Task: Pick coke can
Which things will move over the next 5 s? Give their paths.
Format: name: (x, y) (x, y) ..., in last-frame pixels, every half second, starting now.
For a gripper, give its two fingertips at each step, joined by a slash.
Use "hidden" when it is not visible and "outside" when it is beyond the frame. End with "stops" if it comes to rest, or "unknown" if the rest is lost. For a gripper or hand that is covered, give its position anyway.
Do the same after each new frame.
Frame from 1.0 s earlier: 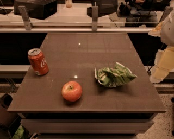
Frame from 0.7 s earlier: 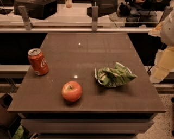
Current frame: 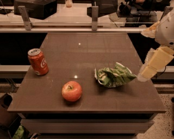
robot gripper: (140, 79)/(142, 33) (117, 75)/(128, 33) (93, 70)/(115, 33) (89, 66)/(112, 31) (83, 65)/(107, 32) (69, 69)/(93, 38) (59, 70)/(84, 42) (50, 70)/(76, 43) (42, 69)/(68, 42) (36, 69)/(61, 43) (30, 71)/(55, 45)

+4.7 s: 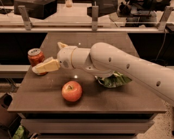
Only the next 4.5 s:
red coke can: (38, 62) (38, 62) (38, 62) (37, 62) (37, 63) (36, 63) (37, 62) (38, 57) (42, 44) (46, 32)
robot gripper: (34, 70)/(58, 43) (28, 72)/(53, 46) (26, 69)/(47, 48) (26, 63)/(40, 50) (26, 61)/(37, 51) (25, 61)/(36, 51) (25, 60)/(37, 50) (27, 56)/(38, 45) (31, 43)/(43, 32) (34, 31)/(46, 20)

